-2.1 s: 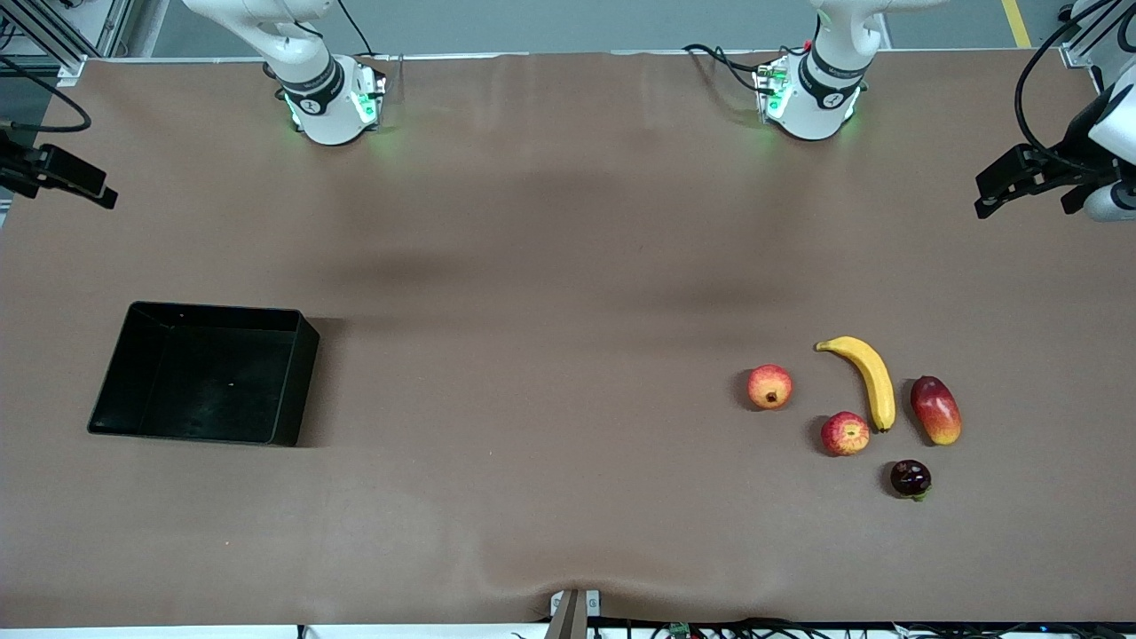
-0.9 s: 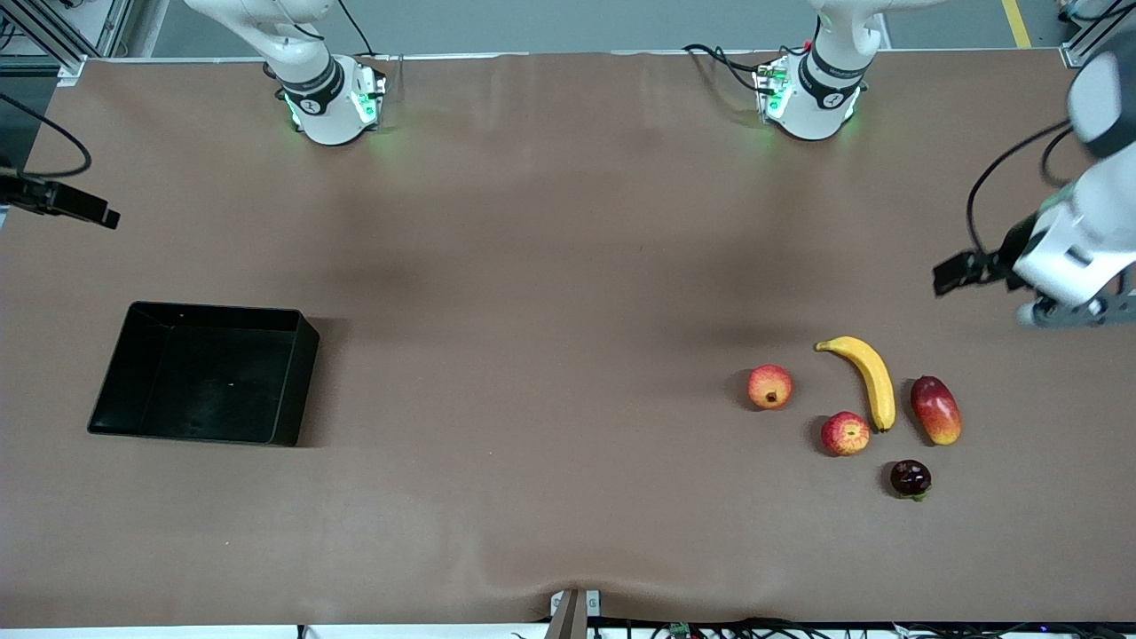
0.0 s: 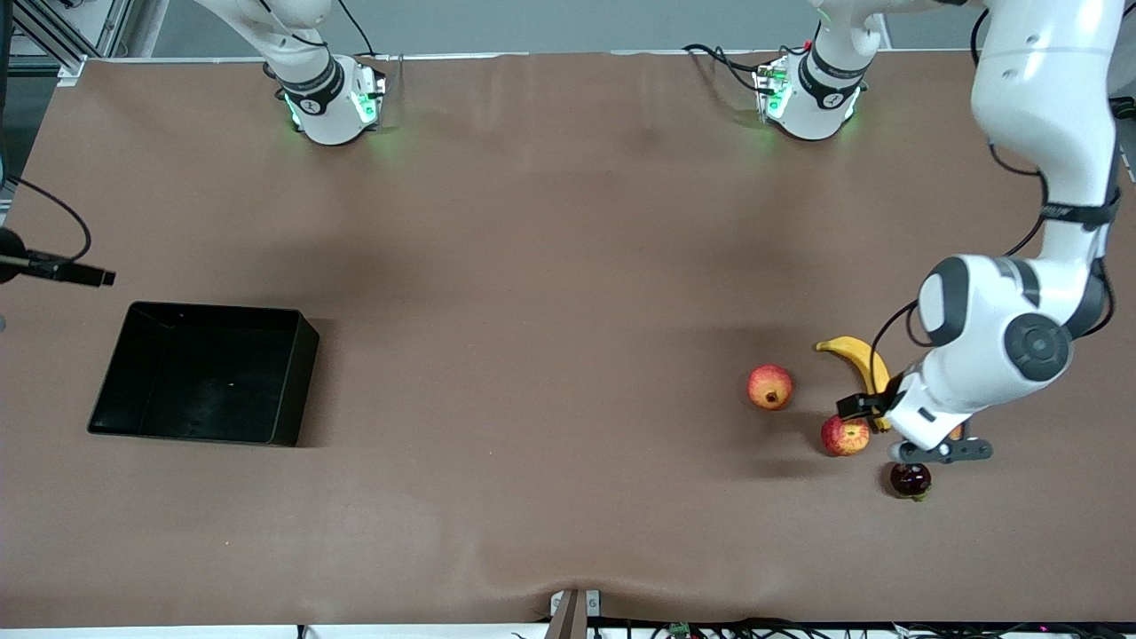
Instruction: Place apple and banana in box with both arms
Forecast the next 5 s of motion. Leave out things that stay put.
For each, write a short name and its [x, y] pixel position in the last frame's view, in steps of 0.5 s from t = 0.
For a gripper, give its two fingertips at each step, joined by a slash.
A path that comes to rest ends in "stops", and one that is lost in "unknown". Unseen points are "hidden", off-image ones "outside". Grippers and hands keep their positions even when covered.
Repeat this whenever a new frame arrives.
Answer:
black box: [204, 373] [204, 373] [204, 373] [204, 373] [201, 371] [206, 345] [277, 350] [382, 367] [504, 344] [547, 337] [582, 339]
red apple: [845, 433] [845, 433] [846, 434] [847, 435] [855, 437] [876, 421] [873, 398] [859, 392] [856, 391] [838, 383] [788, 367]
robot's left gripper: [846, 417]/[898, 414] [829, 431]/[878, 428] [825, 434]/[872, 431] [828, 437]/[864, 434] [837, 437]/[875, 436] [857, 419]/[898, 419] [852, 395]/[896, 395] [838, 389]/[882, 391] [835, 388]/[880, 391] [815, 381]/[858, 381] [769, 364]/[811, 361]
robot's right gripper: [56, 264]/[110, 278] [39, 325]/[95, 334] [82, 349]/[131, 352] [131, 365]/[155, 365] [127, 375]/[128, 375] [126, 358]/[127, 357] [194, 358]/[195, 358] [306, 359]/[307, 359] [424, 339]/[426, 339] [469, 327]/[470, 327] [500, 330]/[507, 330]

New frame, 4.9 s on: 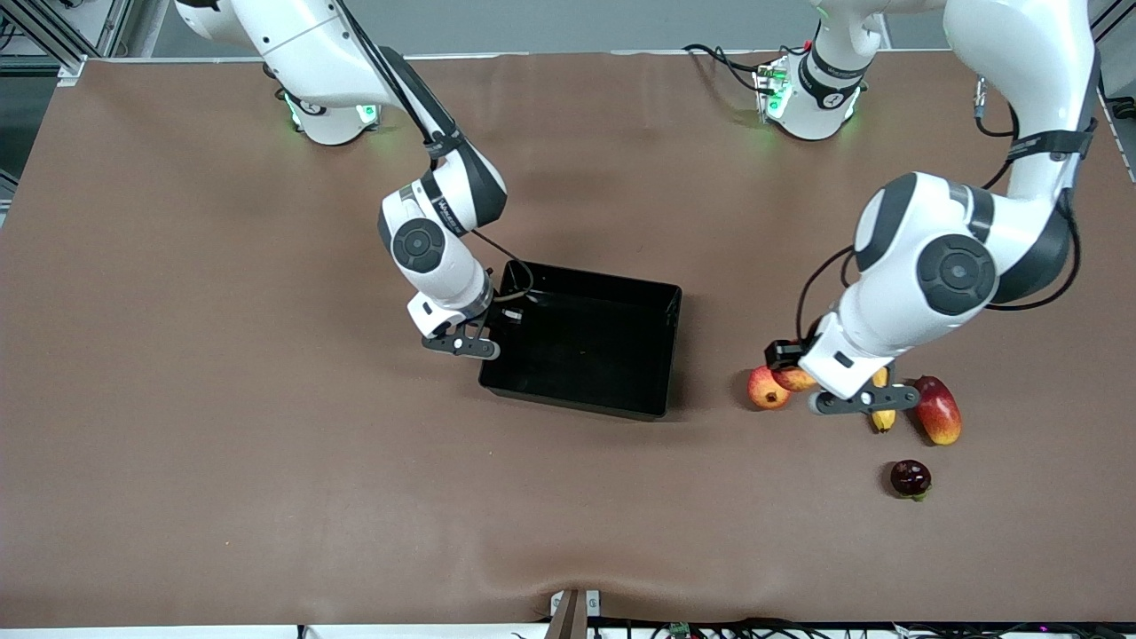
red apple: [797, 369] [708, 343] hidden hidden hidden hidden [623, 327] stops
robot's left gripper: [775, 366]/[817, 363] [689, 340]/[729, 334] [618, 328]/[655, 324] [606, 327]/[641, 325] [606, 329]/[640, 328] [598, 330]/[645, 326] [699, 355]/[753, 341] [825, 395]/[872, 371] [853, 396]/[897, 374] [863, 380]/[897, 365] [877, 379]/[896, 373]
robot's right gripper: [500, 329]/[504, 330] [467, 332]/[505, 339] [321, 328]/[371, 332] [185, 327]/[233, 327] [132, 282]/[185, 286] [75, 222]/[136, 229] [60, 215]/[128, 214] [57, 224]/[129, 220] [67, 234]/[140, 228] [102, 233]/[174, 230] [98, 231]/[170, 229]

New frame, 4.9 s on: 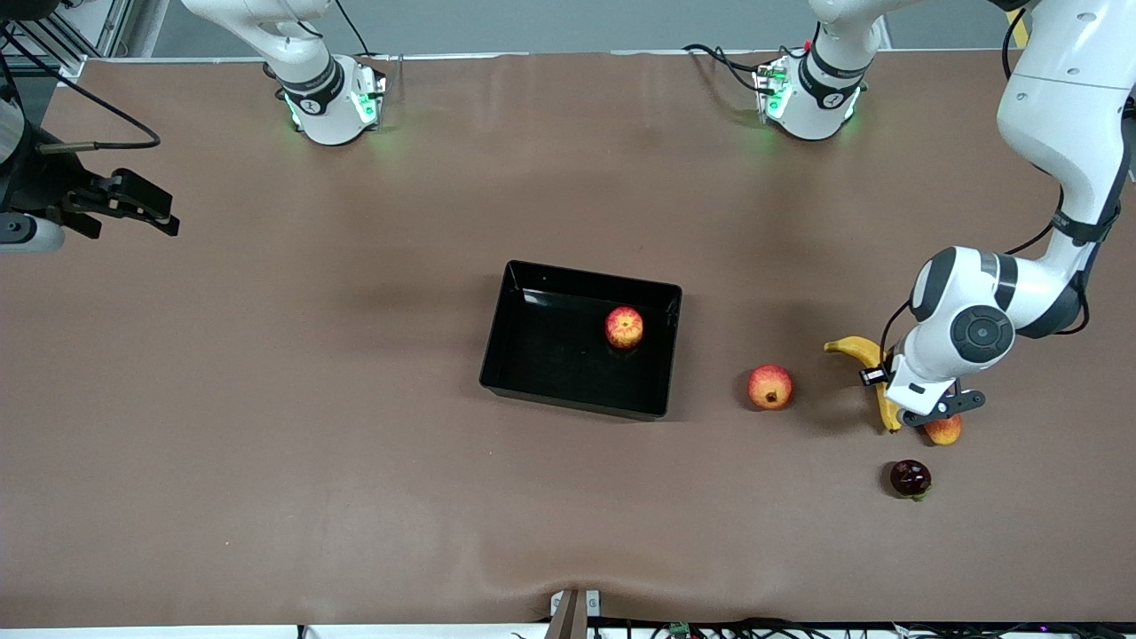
yellow banana: [873, 376] [859, 367] [718, 330] [615, 316] [569, 315] [564, 319] [560, 323] stops
robot's left gripper: [873, 378]/[891, 372] [859, 372]/[880, 368] [722, 337]/[745, 335] [610, 309]/[631, 309] [572, 309]/[592, 309] [563, 314]/[582, 315] [557, 324]/[576, 325] [557, 324]/[576, 326] [536, 334]/[584, 336] [647, 376]/[709, 369] [808, 380]/[877, 371]
robot's right gripper: [102, 231]/[174, 229] [87, 230]/[159, 230] [87, 227]/[158, 227] [86, 224]/[156, 225] [83, 223]/[153, 224] [83, 223]/[153, 224] [83, 222]/[154, 223] [84, 222]/[154, 223] [86, 222]/[156, 223] [95, 223]/[163, 223] [64, 209]/[134, 207]

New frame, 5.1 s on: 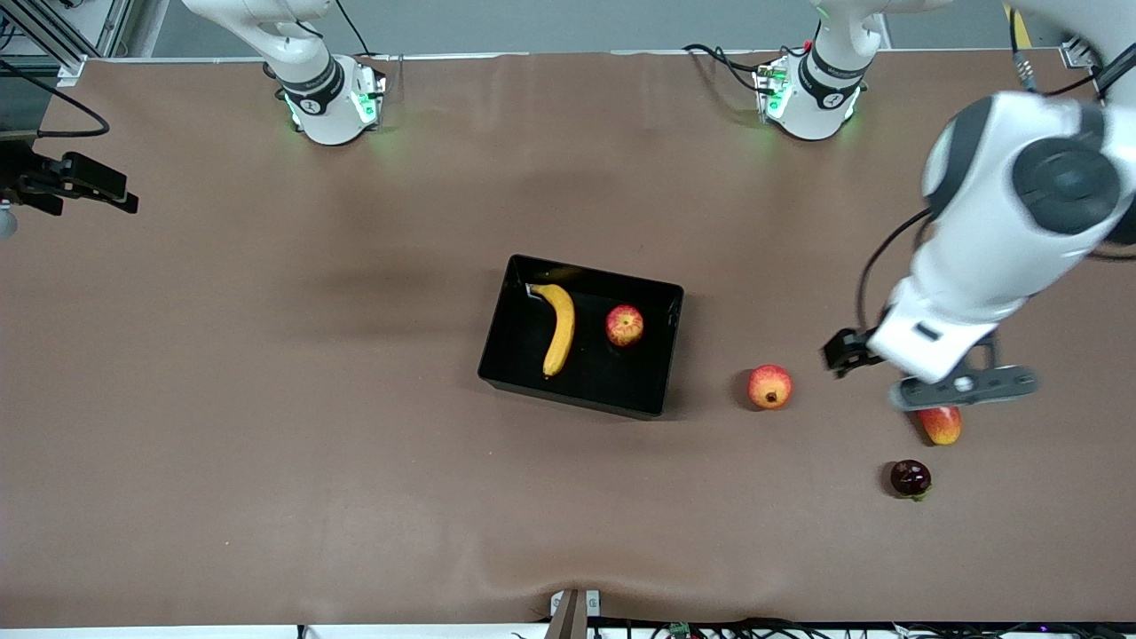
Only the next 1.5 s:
robot's left gripper: [834, 373]/[904, 365] [899, 314]/[979, 307] [915, 247]/[994, 246] [904, 205]/[982, 204]
robot's right gripper: [64, 208]/[134, 206] [64, 226]/[135, 223] [85, 231]/[158, 224] [85, 232]/[157, 228]

